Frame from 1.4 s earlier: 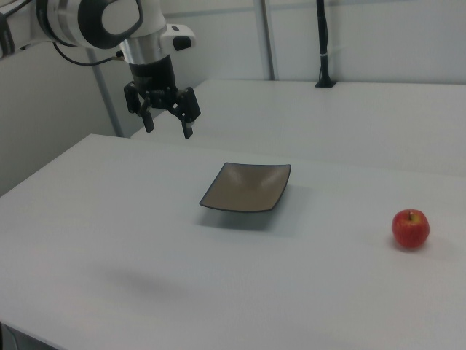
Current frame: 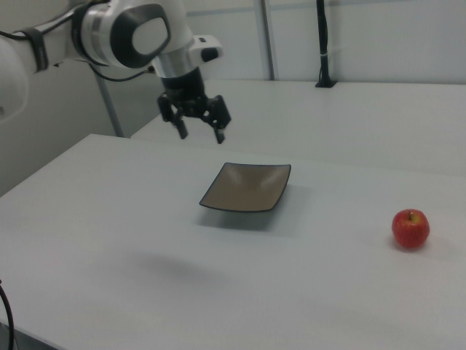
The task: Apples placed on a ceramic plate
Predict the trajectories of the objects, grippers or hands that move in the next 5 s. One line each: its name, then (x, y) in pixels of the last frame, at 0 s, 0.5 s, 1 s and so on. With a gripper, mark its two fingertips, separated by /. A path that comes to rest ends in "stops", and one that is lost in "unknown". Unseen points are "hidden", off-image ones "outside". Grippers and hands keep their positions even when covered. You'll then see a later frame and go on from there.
red apple: (411, 228) (411, 228) (411, 228) (411, 228) (408, 220) (401, 198) (395, 175) (362, 155) (297, 137) (256, 135) (243, 154)
gripper: (220, 142)/(186, 138) (301, 133)/(267, 129) (373, 163)/(338, 157) (412, 202)/(377, 195) (422, 230)/(387, 222) (424, 234)/(392, 226) (425, 208)/(398, 202) (379, 153)/(351, 149) (310, 137)/(283, 133) (252, 138)/(227, 135) (244, 156)/(221, 153)

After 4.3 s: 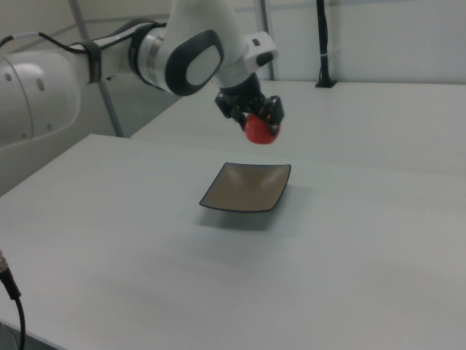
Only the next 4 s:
red apple: (261, 127) (248, 145) (240, 162) (246, 174) (247, 180) stops
gripper: (275, 133)/(249, 130) (239, 147)/(215, 143) (256, 166)/(234, 163) (258, 179)/(237, 177) (261, 183)/(233, 180) (253, 165)/(224, 163) (228, 142)/(195, 136) (187, 141)/(154, 132) (170, 148)/(140, 139)

